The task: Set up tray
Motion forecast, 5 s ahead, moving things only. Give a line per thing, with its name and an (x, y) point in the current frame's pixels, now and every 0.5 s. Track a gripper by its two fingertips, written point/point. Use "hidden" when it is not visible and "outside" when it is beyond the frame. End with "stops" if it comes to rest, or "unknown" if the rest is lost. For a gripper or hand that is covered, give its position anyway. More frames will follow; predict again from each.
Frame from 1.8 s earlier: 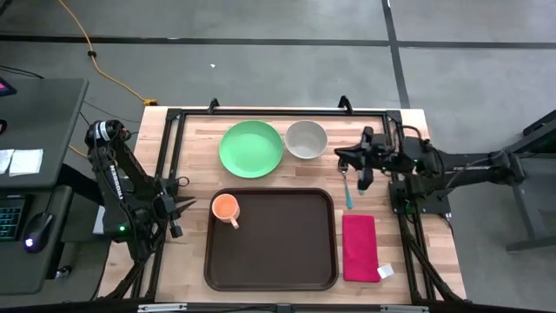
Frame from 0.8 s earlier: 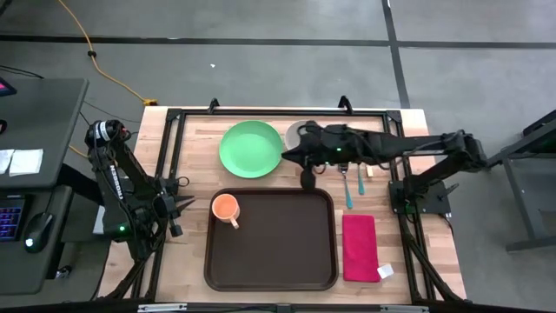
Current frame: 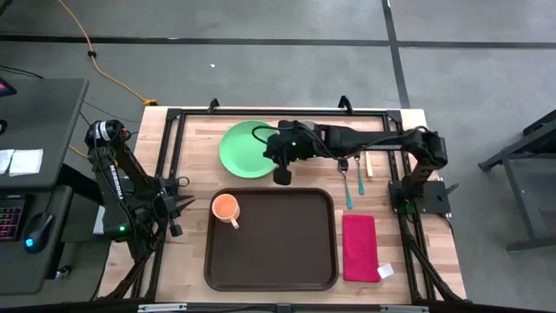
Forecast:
robot's right gripper: (263, 157)/(263, 157) (263, 166)/(263, 166) (266, 167)/(266, 167) (268, 168)/(267, 166) (263, 170)/(261, 163) (263, 175)/(260, 168) (268, 177)/(266, 170) stops

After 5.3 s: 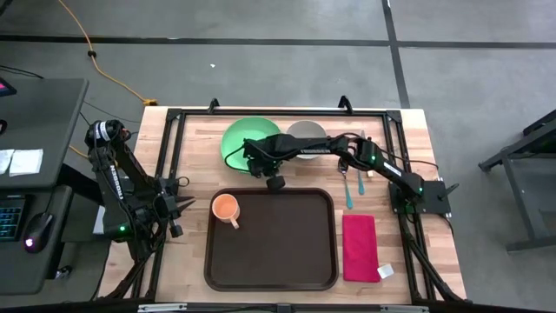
green plate: (252, 145) (251, 144) (247, 142) (244, 140) (246, 142) (249, 148) (256, 157) (263, 167) (272, 177) (280, 185) (283, 187)
robot's right gripper: (266, 171)/(265, 169) (262, 171)/(262, 171) (254, 164)/(254, 164) (254, 165)/(254, 165) (256, 172)/(256, 172) (262, 182)/(262, 182) (265, 188)/(265, 188) (271, 200)/(271, 200) (277, 211)/(277, 211) (282, 220)/(282, 220) (283, 222)/(283, 222)

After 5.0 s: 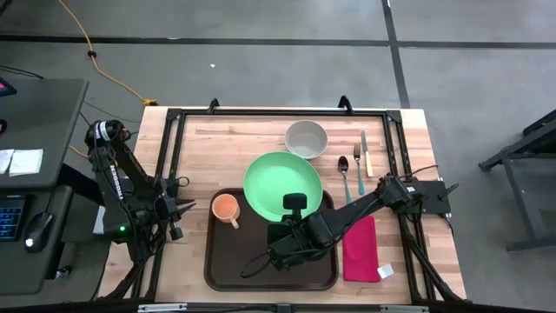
green plate: (283, 187) (282, 197) (282, 212) (281, 224) (277, 230) (274, 231) (273, 234) (275, 234) (275, 236) stops
robot's right gripper: (283, 222)/(283, 222) (283, 230)/(283, 230) (282, 246)/(282, 246) (282, 262)/(282, 262) (277, 264)/(277, 264) (274, 268)/(274, 268) (277, 269)/(277, 269) (279, 272)/(279, 272) (279, 279)/(279, 276) (278, 280)/(278, 274) (279, 284)/(278, 276)

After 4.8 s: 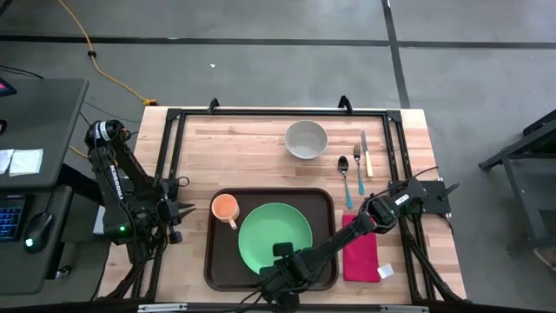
robot's right gripper: (280, 283)/(279, 276) (277, 284)/(276, 277) (276, 287)/(276, 279) (282, 252)/(282, 244) (287, 216)/(287, 208) (286, 188)/(287, 181) (291, 159)/(292, 152) (296, 144)/(297, 137) (296, 144)/(296, 138) (298, 141)/(298, 134) (302, 153)/(302, 147)

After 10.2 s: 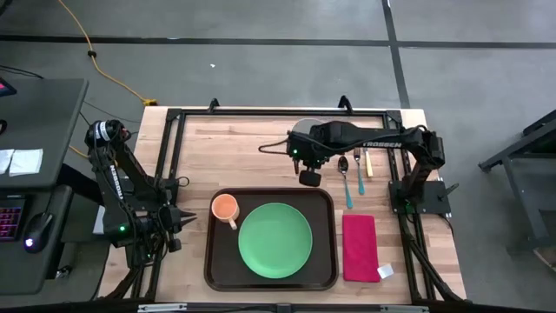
grey bowl: (312, 138) (310, 145) (306, 150) (299, 163) (295, 174) (292, 181) (293, 184) (292, 189) (286, 199) (280, 211) (276, 222)
robot's left gripper: (197, 214)/(197, 219) (196, 214)/(197, 219) (197, 214)/(198, 219) (197, 210)/(197, 215) (195, 201)/(194, 206) (193, 194)/(193, 200) (192, 185)/(192, 190) (192, 182)/(192, 187) (195, 183)/(194, 188) stops
robot's right gripper: (308, 161)/(308, 161) (306, 168)/(306, 168) (301, 173)/(301, 173) (296, 187)/(296, 187) (292, 200)/(292, 200) (292, 207)/(292, 207) (294, 211)/(294, 211) (291, 217)/(291, 217) (288, 224)/(288, 224) (281, 238)/(281, 238) (279, 250)/(279, 250)

